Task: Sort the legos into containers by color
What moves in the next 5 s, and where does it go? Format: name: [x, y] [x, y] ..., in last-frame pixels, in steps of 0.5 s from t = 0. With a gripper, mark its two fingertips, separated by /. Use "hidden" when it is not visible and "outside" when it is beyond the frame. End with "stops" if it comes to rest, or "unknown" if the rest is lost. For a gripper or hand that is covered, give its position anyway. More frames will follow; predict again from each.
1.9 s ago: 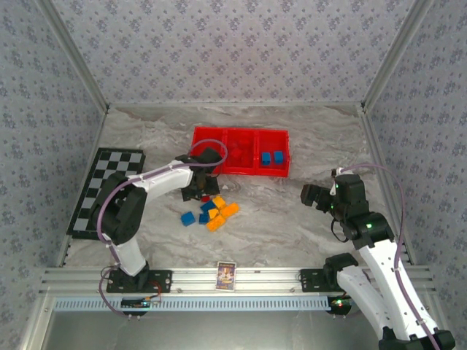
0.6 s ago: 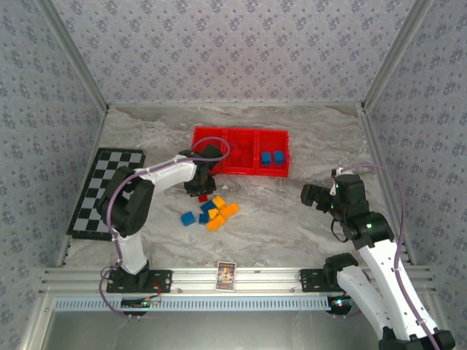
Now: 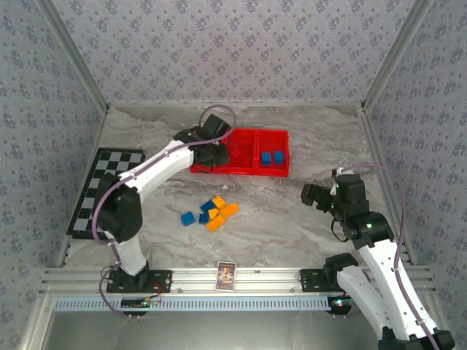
long orange lego brick: [229, 210] [229, 210] [229, 210] [229, 210] [229, 210] [229, 210] [229, 210] [227, 206] [223, 198] [216, 177] [207, 145]
robot's left gripper: [215, 160]/[222, 159] [242, 138]/[249, 137] [236, 139]/[257, 137] [211, 148]/[236, 148] [215, 186]/[238, 197] [234, 195]/[246, 210] [229, 197]/[239, 208] [228, 203]/[235, 211] [226, 206]/[231, 211] [214, 162]/[221, 165] [199, 139]/[206, 140]

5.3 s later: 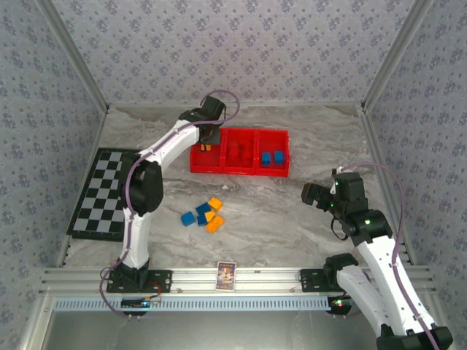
medium orange lego brick: [215, 203] [215, 203] [215, 203] [215, 203] [218, 203] [223, 202] [226, 201] [226, 201] [225, 201] hidden hidden
robot's left gripper: [201, 137]/[210, 138] [188, 140]/[213, 139] [183, 174]/[207, 170] [201, 199]/[222, 192] [209, 205]/[229, 197] [220, 197]/[240, 190] [214, 193]/[236, 191] [220, 200]/[234, 201] [221, 199]/[227, 199] [207, 173]/[214, 172] [192, 138]/[199, 137]

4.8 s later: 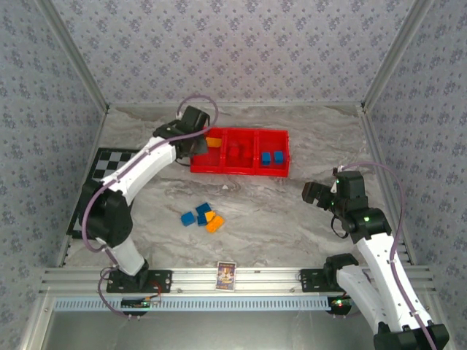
robot's left gripper: [191, 147]/[198, 146] [200, 140]/[207, 140] [195, 143]/[217, 141] [198, 161]/[223, 165] [215, 198]/[234, 210] [219, 214]/[233, 224] [217, 217]/[229, 227] [209, 213]/[221, 221] [207, 209]/[219, 215] [204, 216]/[217, 219] [202, 214]/[217, 216]

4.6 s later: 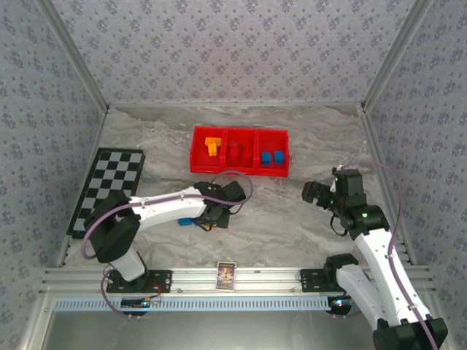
long orange lego brick: [212, 221] [211, 222] [211, 222] [211, 222] [211, 222] hidden hidden [206, 145] [206, 148] [206, 151] [207, 152]
robot's left gripper: [207, 218]/[220, 220] [201, 216]/[216, 217] [204, 218]/[218, 218] [206, 220]/[219, 220] [210, 221]/[219, 221] [208, 201]/[216, 201] [194, 148]/[202, 147] [197, 145]/[209, 144] [190, 145]/[211, 144] [190, 170]/[216, 172] [193, 199]/[212, 205]

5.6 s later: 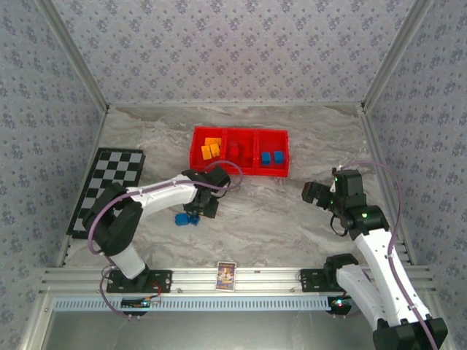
small orange lego brick: [202, 210] hidden hidden hidden [204, 142] [201, 146] hidden [201, 147] stops
robot's left gripper: [194, 208]/[208, 211] [197, 211]/[207, 214] [200, 201]/[208, 203] [193, 152]/[201, 152] [200, 139]/[208, 138] [193, 138]/[215, 137] [178, 140]/[205, 139] [193, 181]/[211, 202] [191, 195]/[192, 220] [199, 184]/[198, 204] [203, 184]/[202, 202]

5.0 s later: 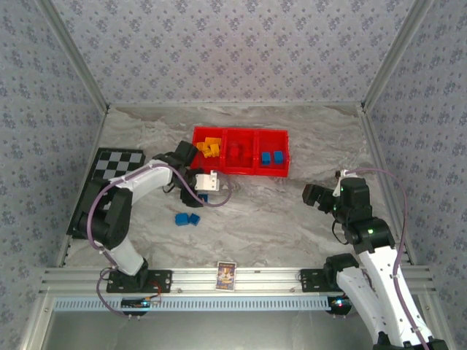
blue lego brick: [201, 198] [201, 198] [202, 198] [203, 198] hidden [269, 147] stops
robot's left gripper: [203, 184]/[202, 202] [203, 189]/[202, 205] [203, 192]/[202, 202] [209, 190]/[209, 197] [255, 141]/[258, 147] [268, 127]/[274, 135] [257, 129]/[269, 142] [196, 108]/[226, 121] [150, 186]/[180, 184] [158, 216]/[183, 212] [168, 219]/[189, 214]

